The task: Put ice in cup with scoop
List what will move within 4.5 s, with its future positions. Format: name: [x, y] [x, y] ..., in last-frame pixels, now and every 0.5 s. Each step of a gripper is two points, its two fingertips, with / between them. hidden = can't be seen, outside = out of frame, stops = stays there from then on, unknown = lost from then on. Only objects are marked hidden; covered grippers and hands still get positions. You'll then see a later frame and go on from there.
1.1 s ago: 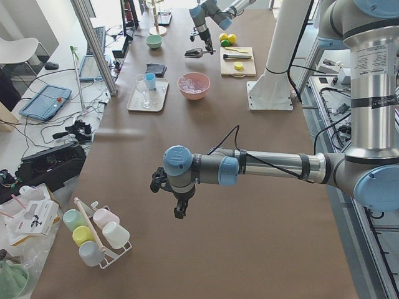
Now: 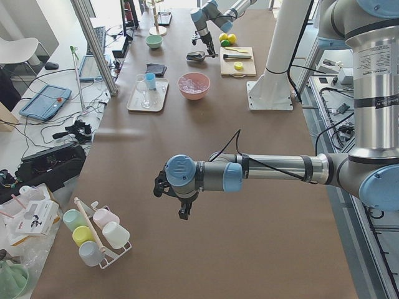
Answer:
robot's right gripper: [213, 58]/[213, 55] [212, 58]/[212, 52] [206, 52]/[207, 45] [201, 37]/[202, 31] [200, 16]/[200, 10] [202, 7]/[202, 1] stops

